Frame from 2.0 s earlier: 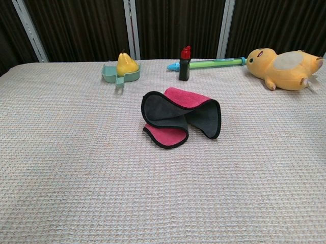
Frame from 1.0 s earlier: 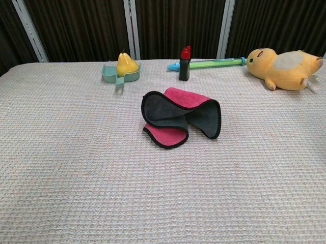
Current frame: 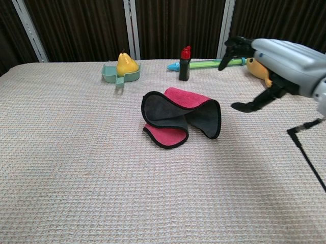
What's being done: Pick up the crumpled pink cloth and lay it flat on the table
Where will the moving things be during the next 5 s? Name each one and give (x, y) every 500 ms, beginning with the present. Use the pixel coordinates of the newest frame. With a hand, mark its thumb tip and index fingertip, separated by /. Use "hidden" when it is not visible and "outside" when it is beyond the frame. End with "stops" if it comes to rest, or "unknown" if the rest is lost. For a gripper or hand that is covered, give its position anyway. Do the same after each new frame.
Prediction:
pink and grey cloth: (179, 116) (179, 116) (179, 116) (179, 116) (178, 115) (179, 89) (176, 54) (169, 45) (163, 45) stops
left robot hand: outside outside outside outside outside outside outside (15, 108)/(10, 46) (66, 96)/(59, 36) (109, 93)/(101, 35) (133, 94)/(122, 41)
right robot hand: (231, 106)/(220, 70) (179, 103)/(172, 74) (159, 107)/(155, 86) (156, 108)/(154, 95) (156, 105)/(154, 97) (171, 35)/(170, 28) outside outside outside outside outside

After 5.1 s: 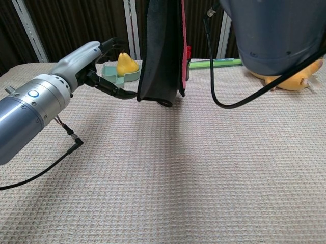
pink and grey cloth: (164, 45) (161, 47) (159, 49) (156, 52) (157, 53) (159, 54) (161, 53) (163, 48) (177, 45) (183, 42) (190, 44)
left robot hand: (137, 95)/(125, 42) (149, 98)/(138, 43) (141, 90)/(131, 41) (130, 86)/(122, 64) (125, 84)/(119, 73) (121, 78)/(118, 73) (121, 64)/(118, 59) (120, 35)/(116, 29) (123, 7)/(119, 5) (123, 0)/(119, 0) (135, 6)/(131, 4)

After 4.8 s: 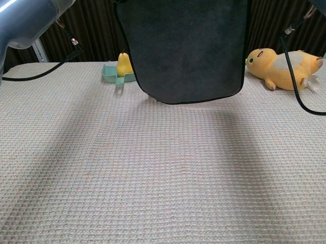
pink and grey cloth: (185, 41) (196, 49) (198, 67) (198, 83) (199, 98) (199, 114) (196, 129) (190, 144) (187, 155) (190, 161) (190, 161)
left robot hand: (128, 0)/(124, 0) (146, 14)/(141, 9) (146, 43)/(141, 38) (143, 60)/(138, 55) (137, 87)/(133, 82) (130, 112)/(126, 107) (126, 134)/(123, 129) (122, 162)/(124, 148) (110, 188)/(130, 143) (93, 190)/(120, 125) (44, 178)/(73, 101)
right robot hand: outside outside (258, 18)/(261, 13) (255, 35)/(258, 29) (260, 70)/(262, 63) (263, 99)/(263, 92) (260, 127)/(260, 121) (257, 151)/(247, 127) (258, 165)/(241, 118) (274, 162)/(252, 112) (308, 155)/(290, 98)

